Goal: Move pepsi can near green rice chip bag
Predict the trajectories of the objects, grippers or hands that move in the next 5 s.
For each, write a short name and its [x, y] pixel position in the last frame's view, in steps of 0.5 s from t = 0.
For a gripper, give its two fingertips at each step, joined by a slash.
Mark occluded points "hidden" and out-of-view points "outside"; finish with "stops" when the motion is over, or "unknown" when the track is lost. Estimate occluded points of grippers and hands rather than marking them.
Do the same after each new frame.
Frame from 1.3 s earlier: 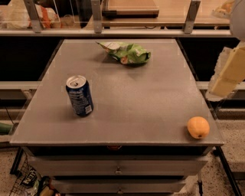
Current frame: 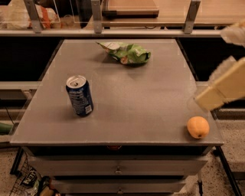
robot gripper: [191, 104]/[223, 34] [174, 115]/[209, 49] [158, 127]/[195, 64] [139, 134]/[180, 76] [130, 126]/[175, 73] [125, 127]/[165, 73] [111, 129]/[148, 76] [94, 130]/[132, 83] [77, 127]/[117, 87] [66, 123]/[102, 85] [56, 119]/[87, 84]

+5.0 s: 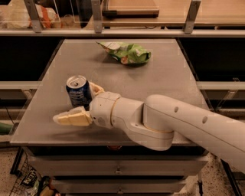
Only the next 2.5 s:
blue pepsi can: [80, 96] [74, 98] [77, 92] [94, 70] [112, 62] [129, 61]
robot gripper: [56, 119]/[87, 84] [62, 111]/[79, 90] [69, 104]/[84, 84] [85, 80]/[100, 64] [103, 70]/[118, 58] [120, 67]/[136, 57]

